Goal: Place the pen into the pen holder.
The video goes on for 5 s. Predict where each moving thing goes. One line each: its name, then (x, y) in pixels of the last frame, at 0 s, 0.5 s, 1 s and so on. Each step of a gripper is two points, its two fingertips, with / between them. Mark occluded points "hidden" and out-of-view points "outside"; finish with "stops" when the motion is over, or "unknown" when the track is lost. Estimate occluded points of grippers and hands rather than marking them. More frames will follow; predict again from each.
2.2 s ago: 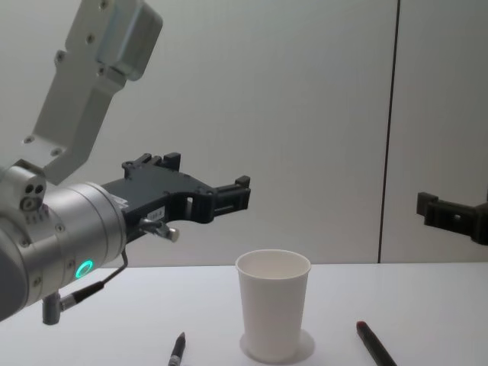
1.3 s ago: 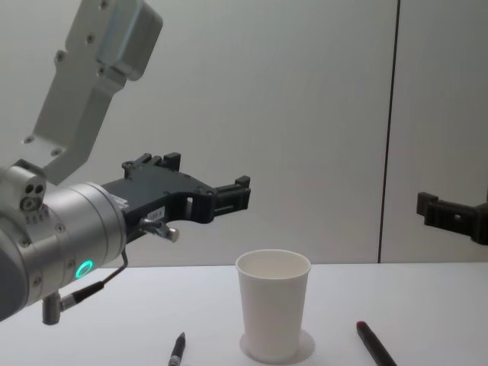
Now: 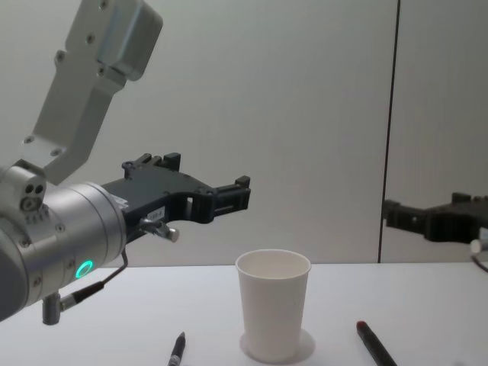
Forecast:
black marker with red ends: (385, 361) (385, 361) (385, 361) (385, 361) (385, 361) (385, 361) (384, 362) (377, 354) (374, 311) (370, 268) (349, 238)
right gripper: (388, 207)/(458, 199) (368, 245)/(437, 238) (356, 278)/(424, 272) (351, 308)/(420, 301) (352, 332)/(419, 324) (354, 349)/(411, 341) (358, 355)/(390, 349) (364, 346)/(380, 343) (361, 302)/(376, 298) (357, 258)/(373, 253) (337, 229)/(352, 224)

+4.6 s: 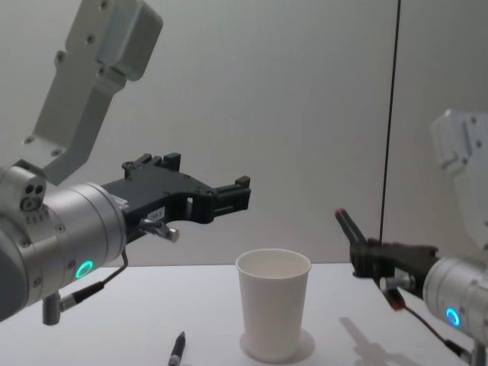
black marker with red ends: (369, 259) (344, 233) (319, 207) (294, 188) (268, 197) (268, 250) (271, 276) stops
right gripper: (357, 249)/(372, 244) (332, 224)/(346, 218) (306, 198)/(321, 193) (281, 180)/(296, 174) (258, 189)/(272, 183) (240, 205)/(268, 185) (230, 214)/(275, 183) (226, 200)/(280, 175) (237, 180)/(292, 163) (254, 163)/(311, 149) (287, 158)/(348, 147)

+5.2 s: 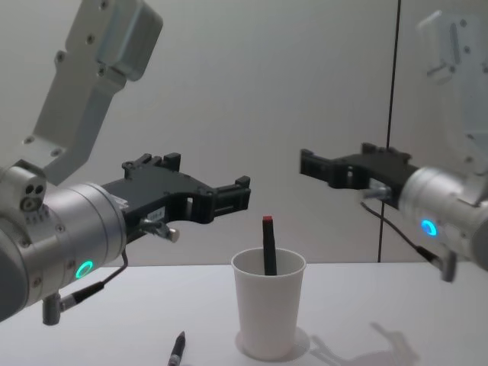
black ballpoint pen: (174, 364) (174, 364) (174, 364) (174, 364) (174, 364) (174, 364) (174, 364) (173, 364) (170, 364) (164, 364) (152, 364)
left gripper: (174, 159)/(244, 182) (174, 159)/(244, 182) (169, 168)/(240, 190) (149, 203)/(219, 218) (128, 254)/(198, 262) (118, 301)/(188, 310) (119, 337)/(189, 349) (123, 357)/(184, 364) (136, 364)/(172, 364) (146, 364)/(162, 364) (139, 364)/(152, 364)
right gripper: (305, 159)/(367, 149) (350, 170)/(416, 165) (367, 176)/(435, 172) (374, 179)/(443, 175) stops

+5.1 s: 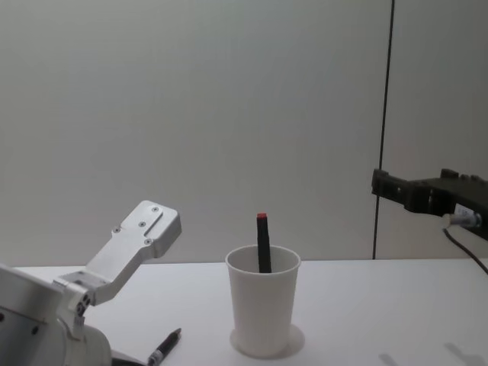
black ballpoint pen: (149, 364) (148, 305) (146, 245) (150, 185) (179, 132) (215, 97) (241, 80) (251, 73) (253, 70) stops
left gripper: (138, 364)/(150, 364) (137, 306)/(150, 308) (135, 245)/(150, 249) (139, 185)/(154, 191) (165, 134)/(182, 140) (198, 102)/(214, 109) (224, 84)/(240, 91) (236, 75)/(252, 82) (239, 73)/(255, 80) stops
right gripper: (377, 179)/(446, 175) (377, 179)/(446, 175) (377, 179)/(446, 175) (377, 179)/(446, 175) (376, 179)/(445, 175) (366, 172)/(433, 169) (339, 142)/(402, 144) (310, 91)/(371, 104) (303, 38)/(359, 64) (305, 10)/(353, 41) (291, 7)/(336, 42)

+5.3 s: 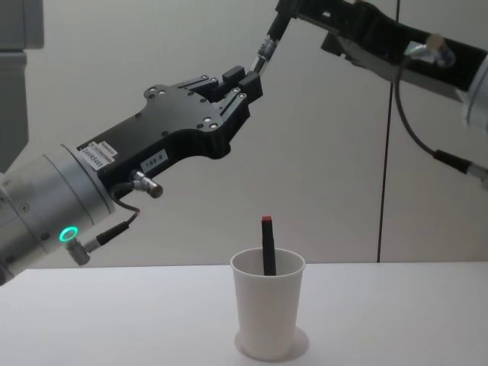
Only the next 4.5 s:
black ballpoint pen: (254, 70) (254, 66) (253, 63) (255, 57) (265, 59) (290, 72) (302, 99) (294, 150) (271, 229) (255, 276)
left gripper: (239, 72)/(255, 79) (238, 71)/(259, 80) (237, 69)/(262, 81) (230, 67)/(273, 87) (223, 65)/(281, 92) stops
right gripper: (282, 5)/(326, 43) (278, 3)/(310, 30) (273, 2)/(295, 18) (274, 0)/(290, 10) (283, 2)/(298, 10) (299, 21)/(313, 26) (305, 57)/(321, 58) (295, 96)/(315, 95) (274, 132)/(300, 129) (255, 156)/(298, 150)

